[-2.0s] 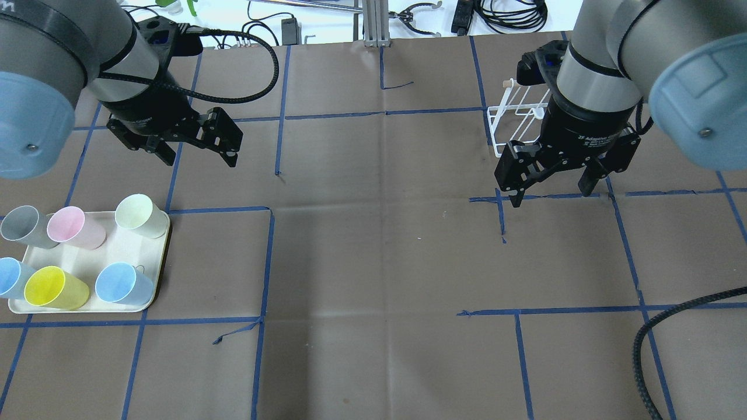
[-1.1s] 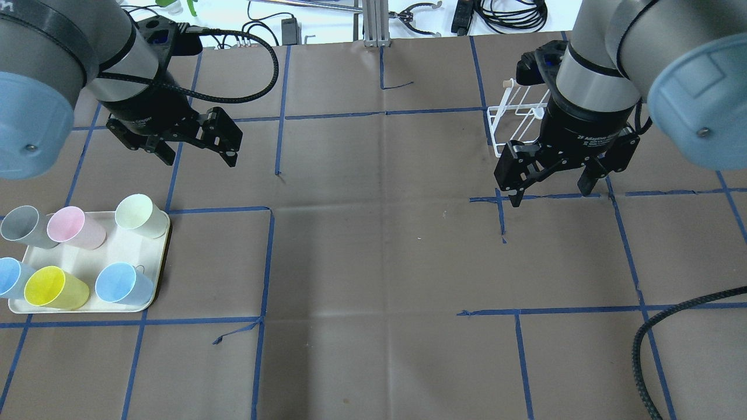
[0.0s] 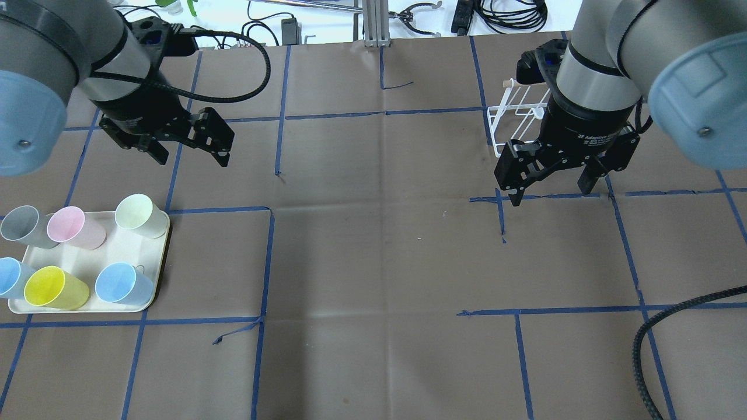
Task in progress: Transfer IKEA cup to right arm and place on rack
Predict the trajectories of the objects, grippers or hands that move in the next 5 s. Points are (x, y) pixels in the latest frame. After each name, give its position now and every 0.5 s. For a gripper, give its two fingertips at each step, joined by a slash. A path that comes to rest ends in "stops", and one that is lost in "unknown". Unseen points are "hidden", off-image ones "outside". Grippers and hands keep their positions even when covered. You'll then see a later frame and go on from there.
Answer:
pale whitish-green cup: (141, 216) (141, 216) (141, 216) (141, 216) (141, 216) (141, 216) (140, 217) (130, 214) (91, 184) (77, 150) (116, 117)
robot's left gripper: (135, 158)/(189, 160) (76, 162)/(124, 166) (78, 174)/(124, 175) (111, 197)/(154, 197) (129, 218)/(170, 216) (134, 220)/(173, 219) (142, 220)/(167, 219) (144, 212)/(146, 212) (109, 181)/(110, 180) (84, 140)/(85, 140) (126, 111)/(128, 111)
robot's right gripper: (515, 202)/(579, 192) (515, 203)/(578, 193) (515, 205)/(577, 196) (514, 209)/(576, 199) (514, 209)/(576, 199) (514, 209)/(576, 199) (514, 209)/(576, 199) (514, 208)/(576, 199) (513, 208)/(576, 198) (490, 188)/(550, 182) (472, 144)/(530, 145)

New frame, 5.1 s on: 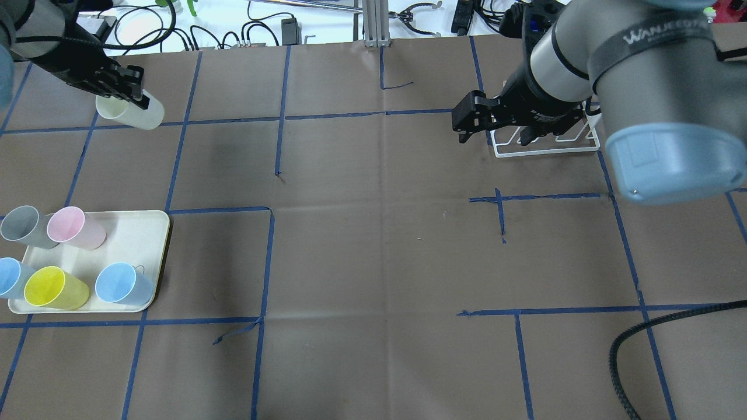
pale whitish-green cup: (131, 110) (193, 90) (275, 85) (323, 96) (337, 110) (342, 110) stops
robot's left gripper: (142, 106)/(143, 106) (205, 91)/(206, 91) (288, 94)/(289, 94) (338, 117)/(339, 118) (348, 124)/(349, 125) (352, 124)/(353, 125) stops
robot's right gripper: (465, 139)/(521, 142) (420, 121)/(467, 138) (396, 105)/(430, 139) (401, 92)/(410, 143) (407, 104)/(412, 155) (402, 101)/(407, 151) (376, 101)/(384, 149) (362, 93)/(371, 141) (350, 93)/(359, 141) (345, 91)/(354, 139) (343, 91)/(353, 138)

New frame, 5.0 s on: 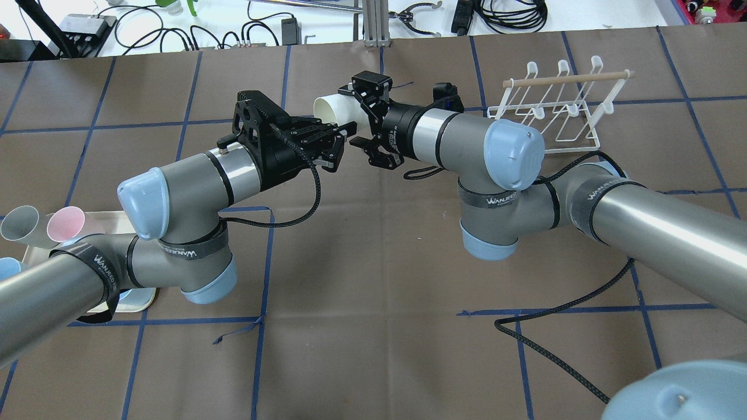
pale whitish-green cup: (345, 111) (345, 111) (345, 113) (344, 113) (344, 113) (347, 107) (354, 98) (379, 86) (425, 63) (476, 36) (507, 24)
robot's left gripper: (355, 125)/(356, 126) (355, 125)/(356, 126) (355, 125)/(356, 126) (354, 121)/(355, 123) (332, 105)/(361, 123) (290, 101)/(329, 120) (246, 113)/(286, 126) (206, 91)/(249, 93) (175, 81)/(225, 77) (162, 111)/(221, 108) (167, 153)/(225, 151)
robot's right gripper: (343, 92)/(353, 139) (343, 88)/(352, 135) (342, 93)/(349, 130) (341, 94)/(348, 129) (340, 94)/(348, 129) (342, 84)/(350, 119) (353, 72)/(363, 105) (373, 59)/(384, 91) (419, 41)/(439, 63) (463, 18)/(492, 26) (502, 6)/(535, 6)

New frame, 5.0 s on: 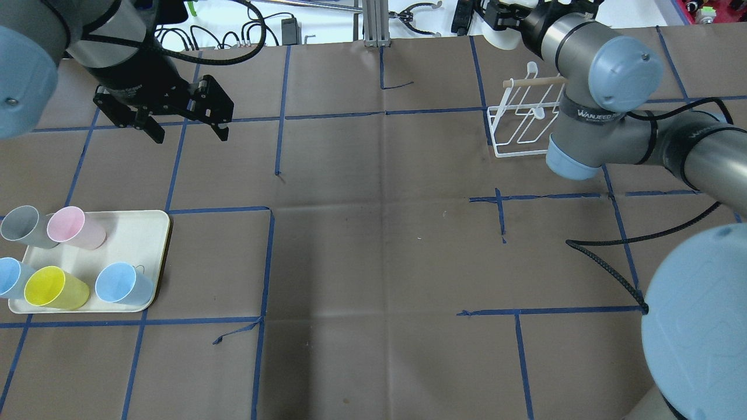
pale whitish-green cup: (504, 23) (537, 27) (541, 34) (541, 48) (539, 51) (534, 61) (523, 84) stops
light blue cup: (124, 284) (124, 284) (124, 284) (124, 284) (124, 284) (124, 284) (124, 284) (124, 284) (122, 284) (115, 281) (91, 260)
robot's left gripper: (167, 151)/(225, 149) (167, 167)/(224, 166) (131, 192)/(185, 192) (91, 232)/(142, 231) (92, 262)/(142, 261) (104, 272)/(152, 272) (113, 279)/(158, 279) (125, 291)/(168, 291) (125, 286)/(160, 286) (133, 281)/(137, 281) (105, 253)/(106, 253)
robot's right gripper: (501, 6)/(533, 5) (523, 12)/(556, 10) (528, 24)/(560, 20) (525, 39)/(556, 36) (522, 46)/(552, 42) (516, 52)/(555, 48) (515, 50)/(556, 46) (518, 19)/(563, 14) outside outside/(467, 5) (388, 4)/(419, 36)

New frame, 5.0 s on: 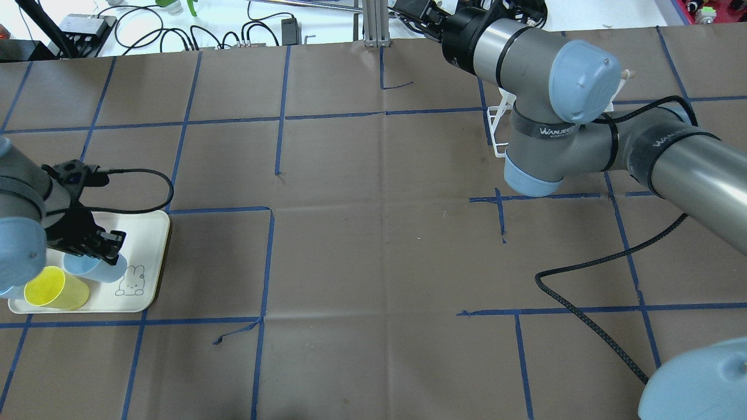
light blue cup: (95, 264) (43, 204) (43, 148) (100, 100) (151, 72) (202, 52) (259, 65) (316, 77) (339, 82) stops
robot's left gripper: (109, 257)/(110, 257) (56, 199)/(58, 199) (59, 142)/(61, 142) (115, 94)/(116, 94) (163, 68)/(164, 68) (233, 50)/(234, 50) (306, 79)/(307, 80) (342, 95)/(343, 96) (349, 98)/(350, 99) stops
robot's right gripper: (390, 3)/(422, 34) (376, 22)/(399, 63) (378, 47)/(395, 92) (385, 46)/(396, 93) (396, 35)/(403, 84) (399, 43)/(402, 93) (399, 45)/(401, 95) (399, 44)/(402, 93) (403, 52)/(406, 99) (388, 71)/(393, 116) (370, 80)/(378, 126)

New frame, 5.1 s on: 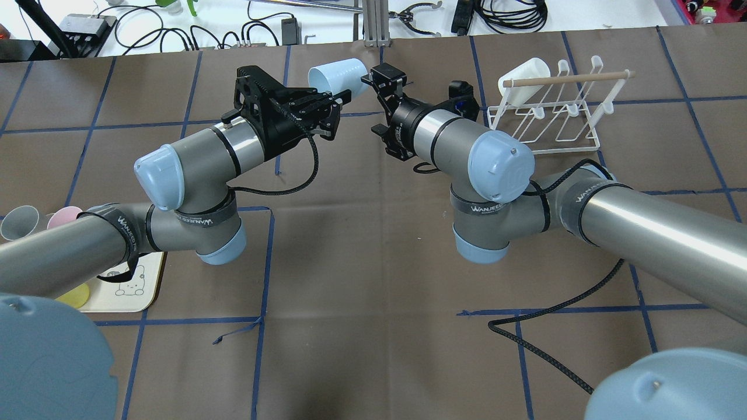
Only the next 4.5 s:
light blue cup: (338, 78) (338, 78) (338, 78) (338, 79) (338, 80) (337, 80) (336, 81) (337, 80) (345, 77) (382, 59)
robot's left gripper: (349, 93)/(350, 94) (349, 92)/(350, 92) (349, 93)/(350, 94) (350, 93)/(351, 94) (350, 93)/(351, 93) (350, 92)/(351, 93) (348, 90)/(350, 91) (333, 81)/(358, 98) (307, 81)/(342, 101) (250, 86)/(287, 100)
robot's right gripper: (368, 80)/(376, 125) (361, 61)/(370, 108) (351, 52)/(360, 100) (341, 55)/(351, 101) (336, 55)/(347, 102) (336, 62)/(344, 98) (335, 63)/(343, 96) (335, 62)/(343, 95) (345, 55)/(352, 89) (382, 33)/(391, 66)

